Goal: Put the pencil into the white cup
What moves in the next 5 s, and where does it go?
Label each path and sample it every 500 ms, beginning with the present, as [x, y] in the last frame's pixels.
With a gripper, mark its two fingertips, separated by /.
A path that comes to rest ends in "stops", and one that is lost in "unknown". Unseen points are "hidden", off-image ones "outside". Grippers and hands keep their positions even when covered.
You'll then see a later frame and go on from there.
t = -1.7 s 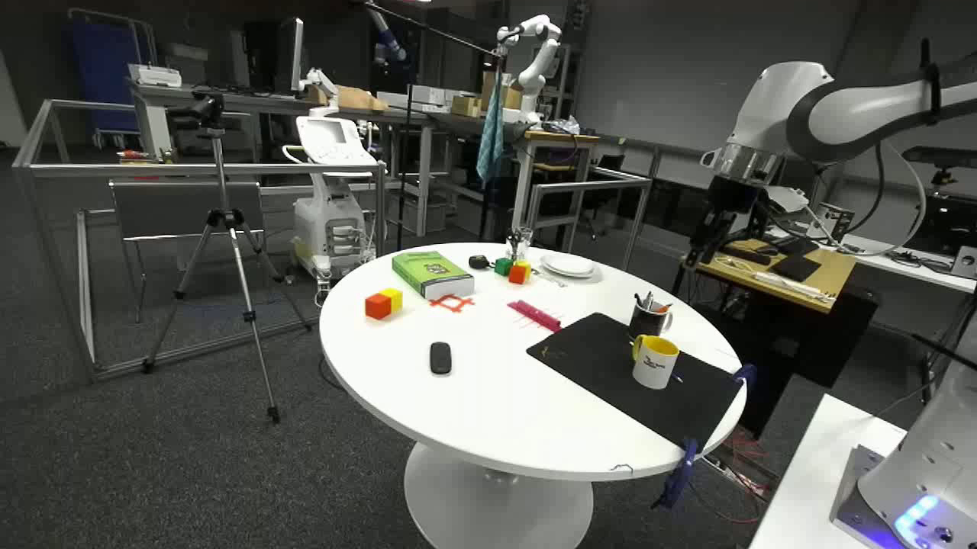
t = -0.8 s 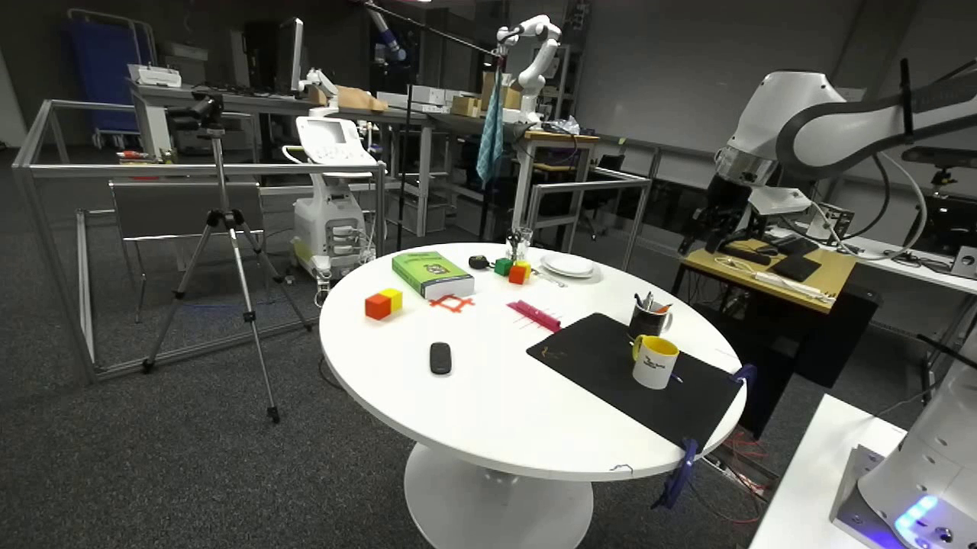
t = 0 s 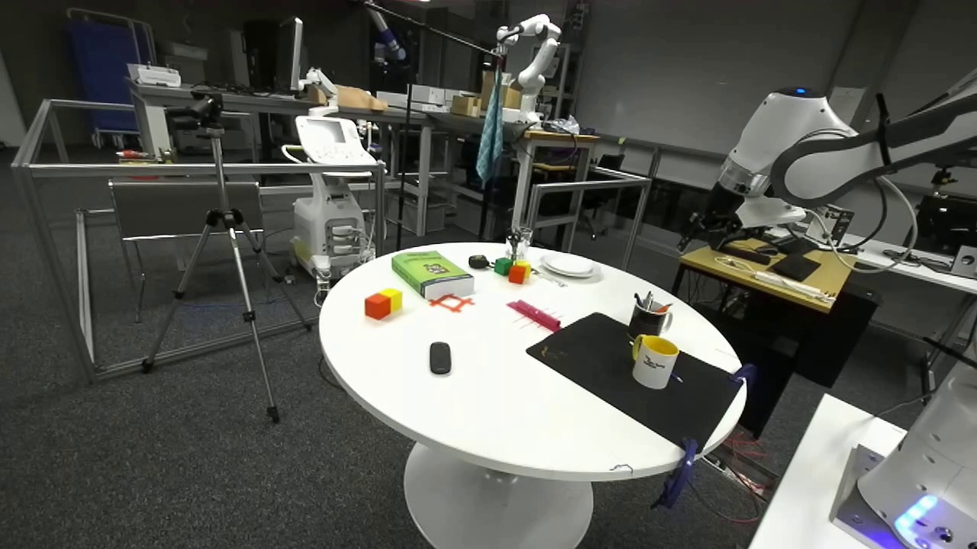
gripper: [710, 247]/[680, 251] [712, 272]/[677, 274] [705, 294]/[668, 293] [701, 295]/[665, 293] [696, 301]/[661, 296] [693, 319]/[658, 312] [692, 321]/[658, 315] [695, 336]/[660, 330] [687, 339]/[653, 333] [680, 345]/[646, 338] [676, 350]/[642, 343]

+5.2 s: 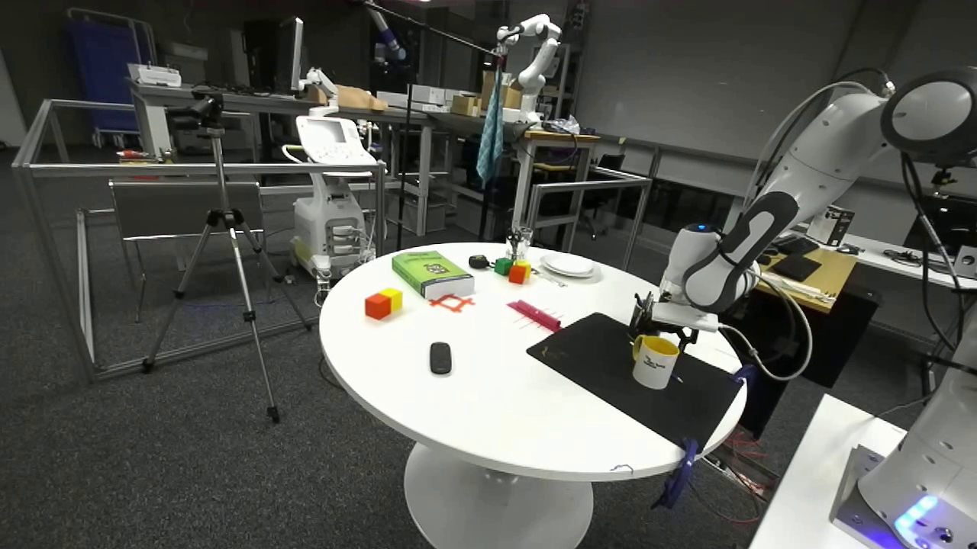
dark pencil: [667, 372] [667, 372] [667, 372] [667, 372] [667, 372] [667, 372] [665, 370] [664, 367] [664, 362] [664, 353] [668, 337]
gripper: [676, 352]/[642, 345] [674, 356]/[640, 348] [675, 355]/[641, 347] [676, 357]/[642, 349] [676, 361]/[642, 354] [664, 361]/[646, 357] [654, 357]/[650, 357] [654, 356]/[652, 356] [659, 352]/[657, 352] [662, 340]/[659, 340] [665, 325]/[663, 325]

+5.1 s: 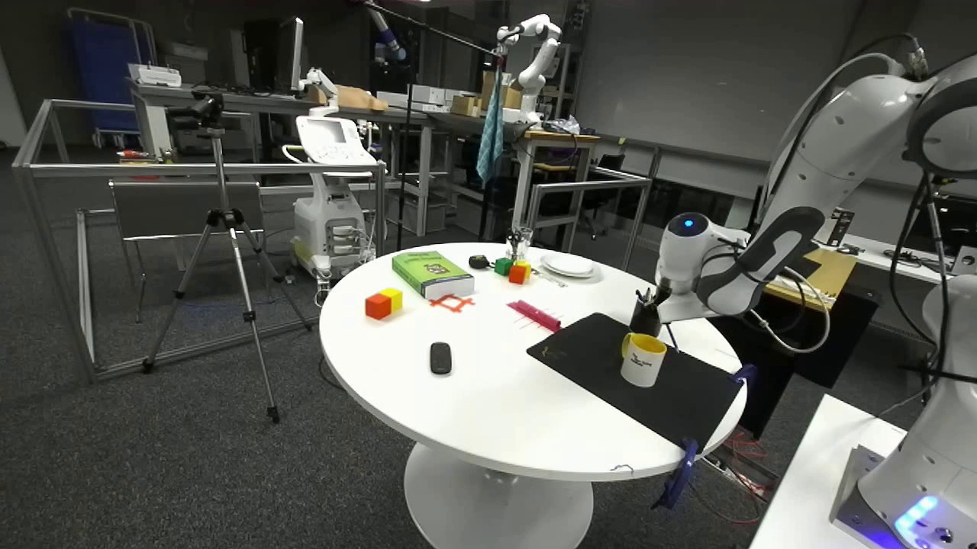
dark pencil: [669, 332] [674, 318] [667, 317] [654, 326] [644, 339] stops
gripper: [666, 321]/[663, 321] [671, 306]/[668, 306] [663, 302]/[660, 302] [650, 305]/[647, 305] [643, 311]/[640, 311] [637, 313]/[634, 313] [634, 318]/[631, 318] [637, 326]/[634, 326] [650, 328]/[628, 330] [662, 319]/[626, 321] [682, 305]/[646, 309]

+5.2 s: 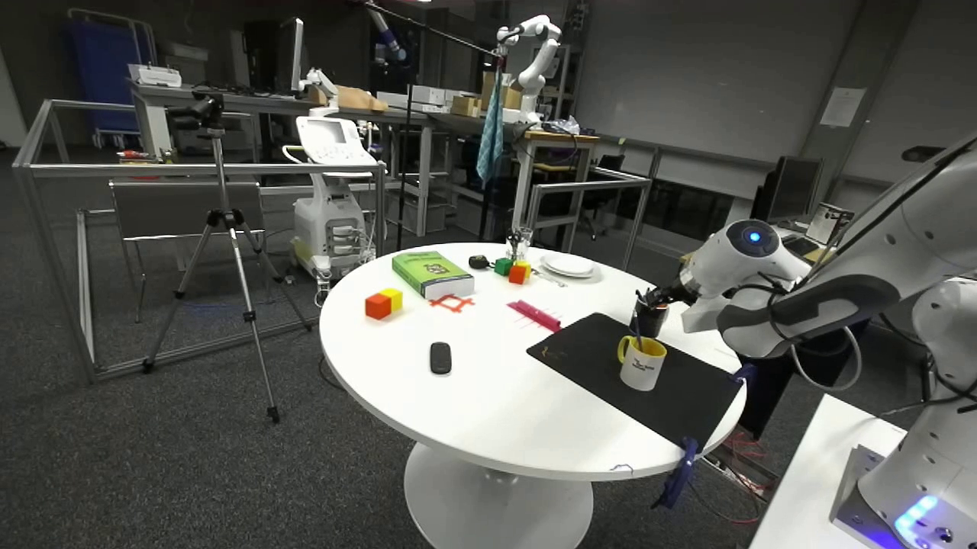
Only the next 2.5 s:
gripper: [687, 300]/[652, 305] [694, 289]/[663, 299] [708, 288]/[681, 300] [725, 295]/[703, 308] [731, 304]/[712, 316] [730, 303]/[712, 316]

